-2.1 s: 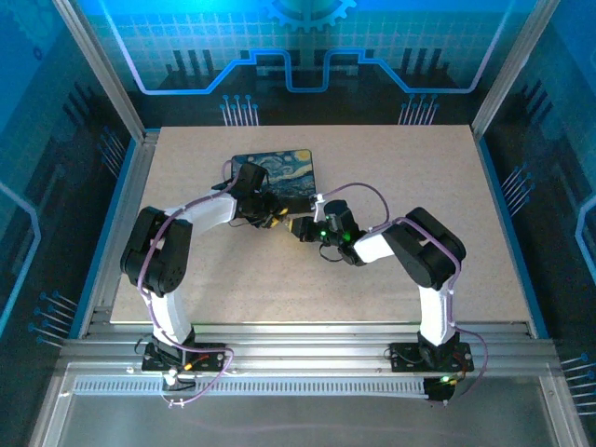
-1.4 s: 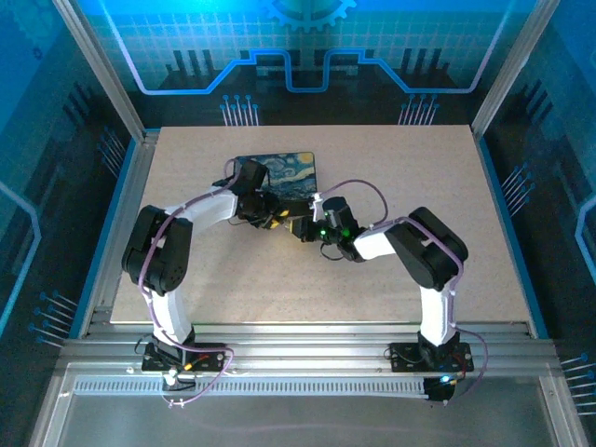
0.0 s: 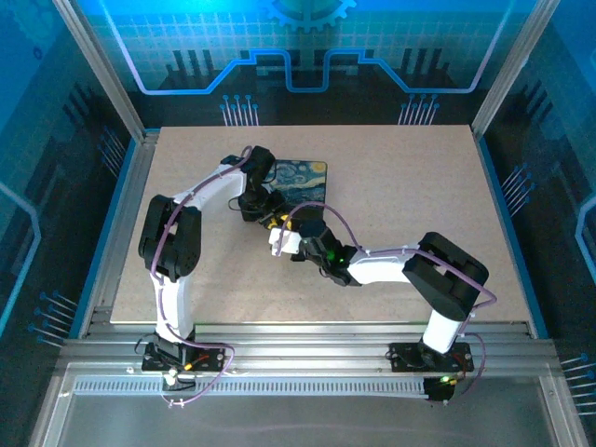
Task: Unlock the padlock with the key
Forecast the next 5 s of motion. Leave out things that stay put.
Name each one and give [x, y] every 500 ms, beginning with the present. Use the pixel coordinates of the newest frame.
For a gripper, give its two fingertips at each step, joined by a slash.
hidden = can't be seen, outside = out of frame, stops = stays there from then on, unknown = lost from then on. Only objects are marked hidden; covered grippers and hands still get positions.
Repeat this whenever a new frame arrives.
robot's left gripper: [280, 227]/[287, 222] [281, 227]/[288, 222] [280, 227]/[287, 222] [280, 227]/[287, 222] [280, 227]/[288, 223] [279, 226]/[286, 222] [281, 227]/[288, 221] [276, 228]/[289, 217] [251, 212]/[264, 201] [237, 202]/[250, 191] [234, 192]/[248, 182]
robot's right gripper: [286, 233]/[289, 223] [288, 231]/[290, 223] [292, 236]/[294, 226] [290, 233]/[292, 224] [288, 232]/[290, 225] [288, 229]/[289, 227] [291, 229]/[292, 229] [304, 234]/[305, 234] [303, 231]/[313, 230] [288, 213]/[298, 208] [291, 226]/[298, 223]

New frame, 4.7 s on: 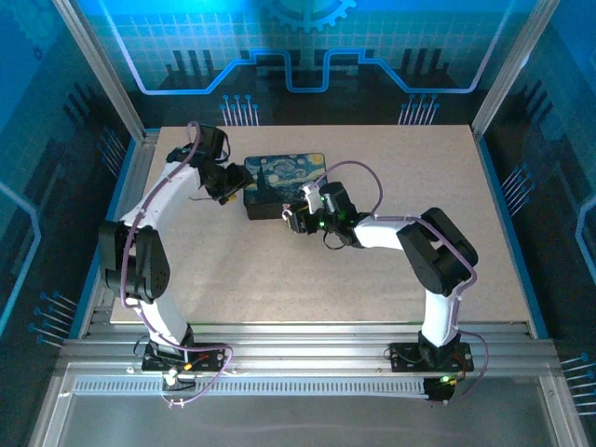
small dark padlock: [290, 217] [289, 215] [289, 214] [291, 214] [294, 215] [296, 215] [296, 214] [299, 213] [303, 212] stops
small keys on a ring: [296, 228] [295, 228] [293, 228] [295, 228] [300, 229] [302, 229] [302, 229] [304, 228] [308, 227] stops
robot's left gripper: [235, 196]/[250, 186] [234, 191]/[248, 182] [235, 179]/[250, 172] [241, 186]/[256, 180] [245, 192]/[260, 187] [244, 193]/[260, 188] [244, 194]/[259, 189] [244, 194]/[259, 189] [249, 201]/[265, 196] [258, 207]/[273, 202] [258, 208]/[273, 202]
robot's right gripper: [290, 218]/[299, 213] [293, 225]/[297, 223] [292, 221]/[293, 220] [295, 218]/[295, 218] [303, 217]/[310, 217] [286, 223]/[300, 215] [302, 228]/[314, 222] [301, 222]/[304, 221] [309, 218]/[309, 218] [317, 205]/[318, 205] [317, 207]/[327, 209]

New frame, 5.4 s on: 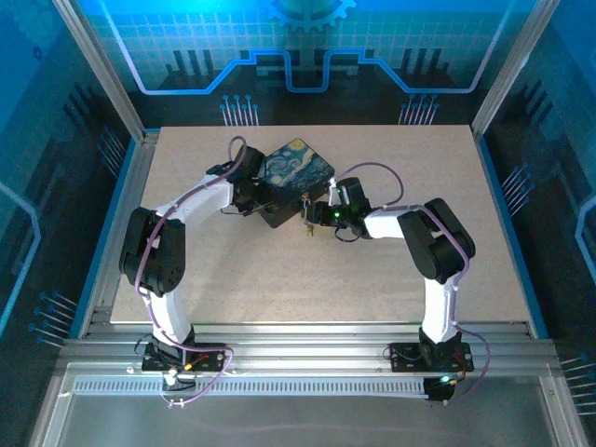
Starry Night tin box: [289, 183] [288, 183] [291, 183] [301, 182] [313, 180] [322, 177] [297, 190] [269, 216] [271, 213] stops
small dark padlock: [305, 211] [307, 211] [312, 210] [321, 209] [332, 204] [341, 201] [328, 208] [309, 218] [308, 213] stops
small keys on a ring: [310, 228] [311, 228] [312, 228] [315, 225] [322, 217] [331, 215] [324, 222] [312, 232] [311, 227] stops
robot's left gripper: [257, 209]/[273, 203] [257, 209]/[273, 203] [259, 210]/[274, 204] [266, 212]/[280, 205] [265, 217]/[279, 210] [259, 218]/[274, 212] [252, 175]/[271, 170] [247, 193]/[266, 192] [245, 193]/[263, 193] [245, 189]/[259, 188] [245, 188]/[260, 188]
robot's right gripper: [307, 212]/[316, 213] [306, 213]/[308, 214] [312, 213]/[314, 213] [319, 211]/[320, 212] [330, 205]/[331, 206] [341, 202]/[342, 203] [321, 210]/[322, 210] [312, 222]/[313, 222] [310, 214]/[311, 214] [308, 205]/[312, 205] [308, 200]/[312, 200]

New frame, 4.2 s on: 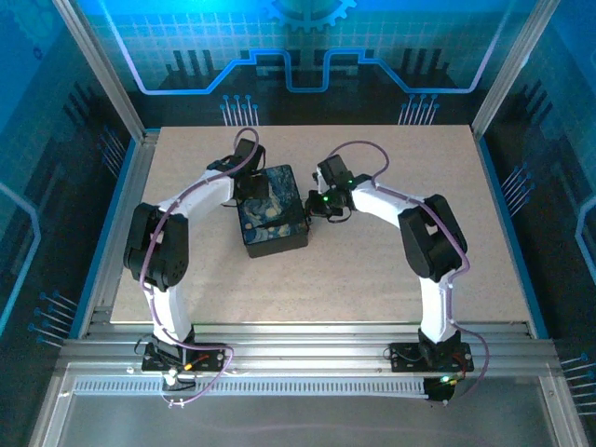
Starry Night tin box: [271, 211] [270, 211] [269, 210] [267, 210] [267, 210] [267, 210] [265, 212] [257, 217] [245, 223] stops
small dark padlock: [308, 210] [307, 212] [305, 214] [303, 216] [303, 216] [303, 216] [300, 219] [290, 228] [277, 239] stops
small keys on a ring: [310, 224] [309, 226] [308, 227] [306, 228] [307, 228] [307, 228] [303, 232] [291, 242] [274, 258] stops
robot's left gripper: [245, 192]/[262, 191] [245, 188]/[259, 188] [246, 188]/[260, 188] [249, 184]/[263, 184] [249, 184]/[263, 184] [249, 184]/[263, 184] [249, 184]/[262, 183] [236, 188]/[253, 184] [228, 191]/[245, 186] [222, 190]/[238, 185] [222, 189]/[238, 184]
robot's right gripper: [308, 211]/[310, 211] [308, 200]/[313, 200] [312, 209]/[316, 209] [300, 228]/[303, 229] [315, 222]/[325, 220] [308, 218]/[317, 205] [302, 219]/[311, 199] [286, 239]/[292, 218] [286, 249]/[298, 230] [273, 252]/[288, 230] [273, 249]/[284, 233]

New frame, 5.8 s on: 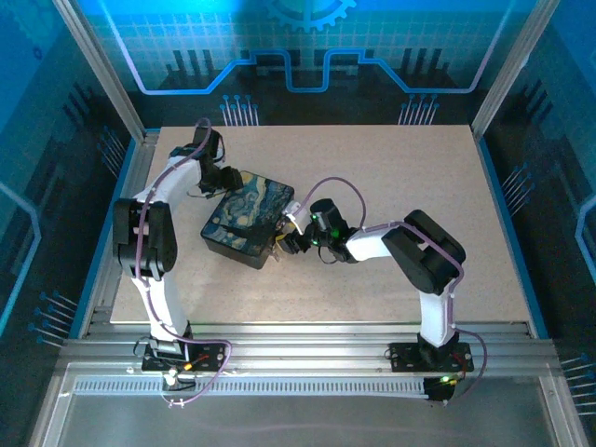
robot's right gripper: [279, 238]/[289, 224] [275, 238]/[287, 221] [273, 242]/[283, 224] [271, 240]/[278, 229] [277, 238]/[283, 229] [281, 230]/[287, 223] [286, 225]/[297, 211] [273, 236]/[282, 220] [276, 236]/[281, 227] [282, 234]/[287, 228] [284, 221]/[289, 216]

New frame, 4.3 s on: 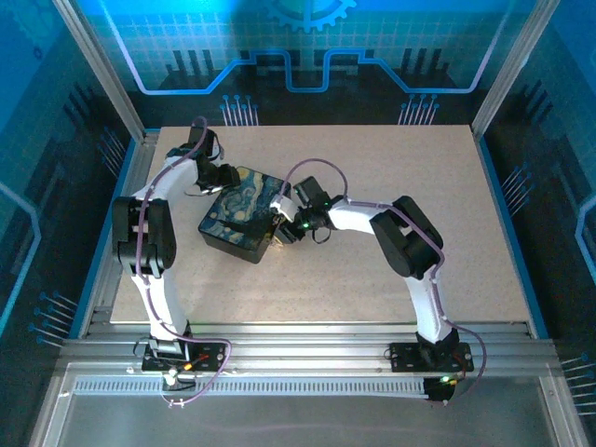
robot's left gripper: [223, 188]/[236, 184] [226, 189]/[238, 185] [227, 189]/[239, 185] [227, 189]/[240, 185] [221, 188]/[237, 184] [220, 204]/[227, 202] [217, 202]/[222, 200] [212, 200]/[217, 198] stops
robot's right gripper: [277, 236]/[281, 229] [285, 226]/[291, 221] [287, 220]/[294, 212] [291, 218]/[309, 211] [320, 181]/[347, 175] [306, 217]/[321, 221] [282, 217]/[295, 224] [275, 216]/[287, 222] [268, 221]/[277, 226] [271, 230]/[277, 234] [273, 228]/[277, 231]

